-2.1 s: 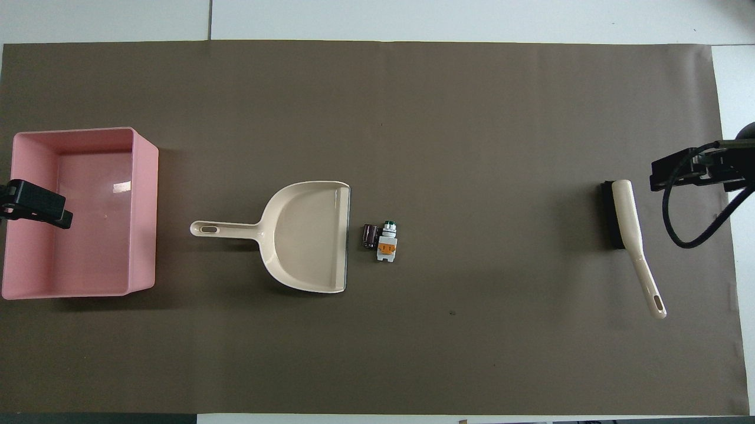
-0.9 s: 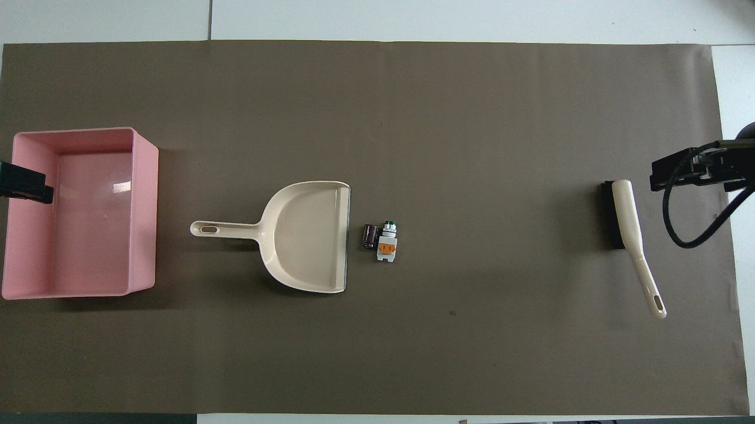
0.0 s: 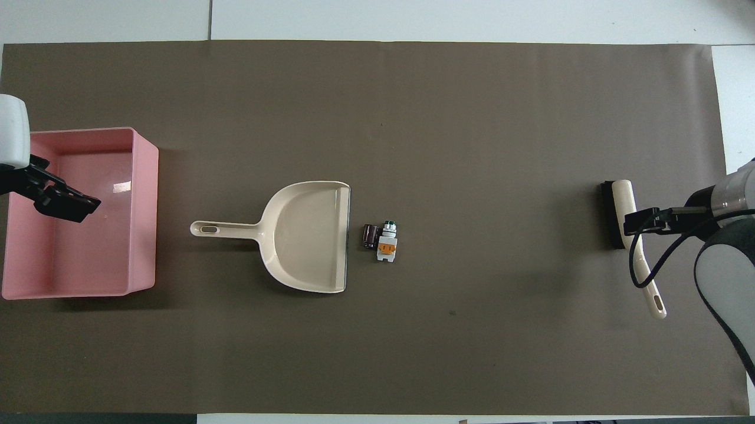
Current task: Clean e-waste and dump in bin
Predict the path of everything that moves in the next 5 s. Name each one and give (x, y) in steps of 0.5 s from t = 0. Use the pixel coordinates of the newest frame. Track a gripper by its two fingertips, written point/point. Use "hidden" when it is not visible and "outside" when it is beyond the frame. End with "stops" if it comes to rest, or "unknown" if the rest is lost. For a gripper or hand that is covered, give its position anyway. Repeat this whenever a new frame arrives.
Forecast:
beige dustpan: (283, 236) (283, 236) (283, 236) (283, 236) (284, 228) (281, 226) (280, 232) (287, 241) (285, 239) (280, 233) (243, 217)
beige hand brush with black bristles: (632, 241) (632, 241) (632, 241) (632, 241) (629, 239) (558, 232) (464, 249) (379, 264) (334, 262) (404, 244) (539, 223)
dark cylindrical capacitor: (369, 237) (369, 237) (369, 237) (369, 237) (369, 237) (369, 237) (369, 237) (369, 237) hidden hidden (247, 200)
white push-button switch with orange and green parts: (387, 243) (387, 243) (387, 243) (387, 243) (387, 243) (387, 243) (387, 243) (387, 243) hidden hidden (252, 233)
robot's left gripper: (88, 202)/(37, 168) (153, 233)/(134, 184) (221, 257)/(212, 214) (236, 258)/(229, 219) (235, 247)/(231, 228) (230, 239)/(227, 224) (227, 243)/(226, 228) (239, 250)/(239, 235) (239, 251)/(239, 235) (238, 243)/(238, 228) (206, 228)/(205, 212)
robot's right gripper: (681, 227)/(626, 226) (676, 263)/(629, 261) (665, 274)/(622, 274) (652, 275)/(627, 276) (643, 276)/(631, 276) (574, 264)/(560, 264) (475, 290)/(462, 291) (403, 295)/(390, 297) (320, 307)/(308, 309) (403, 289)/(388, 289) (570, 252)/(555, 251)

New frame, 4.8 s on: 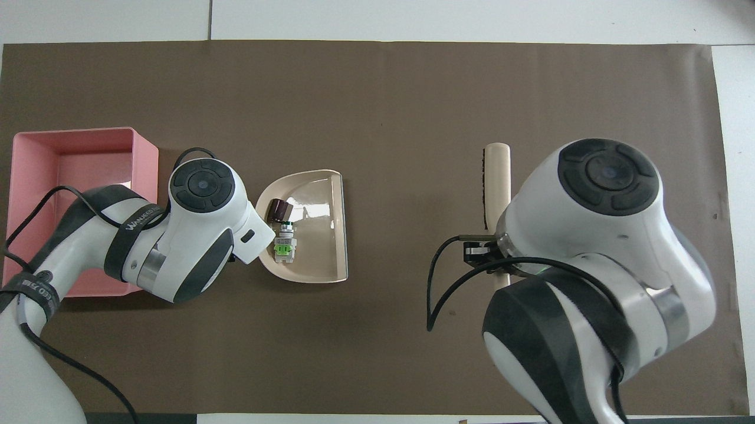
beige dustpan: (276, 227) (195, 202) (93, 193) (19, 196) (1, 201) (0, 202) (0, 203) (8, 204) (129, 221) (235, 232) (285, 237)
beige hand brush with black bristles: (499, 225) (597, 220) (638, 229) (642, 241) stops
dark cylindrical capacitor: (281, 211) (199, 184) (102, 175) (26, 176) (2, 181) hidden hidden hidden hidden hidden hidden
white push-button switch with orange and green parts: (284, 243) (204, 220) (106, 213) (30, 216) (3, 214) (76, 214) (124, 214) (124, 214) hidden hidden hidden
robot's left gripper: (229, 238)/(229, 223) (151, 213)/(151, 196) (29, 206)/(29, 188) outside outside outside outside outside (53, 215)/(58, 196) (184, 233)/(186, 216) (241, 243)/(241, 227)
robot's right gripper: (507, 267)/(491, 266) (630, 248)/(616, 249) (655, 268)/(643, 269) (656, 274)/(644, 275) (691, 247)/(646, 251) (742, 191)/(678, 190) outside/(715, 190) outside/(690, 188) (747, 194)/(678, 186) stops

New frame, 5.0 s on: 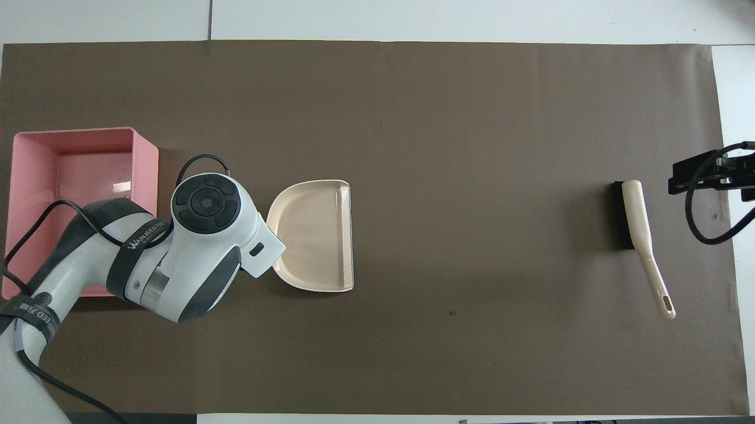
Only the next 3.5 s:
beige dustpan: (285, 237) (306, 240) stops
robot's left gripper: (241, 243)/(241, 227) (257, 254)/(257, 230) (221, 270)/(197, 231) (165, 246)/(117, 231) (77, 208)/(16, 206) (31, 197)/outside (26, 202)/outside (27, 203)/outside

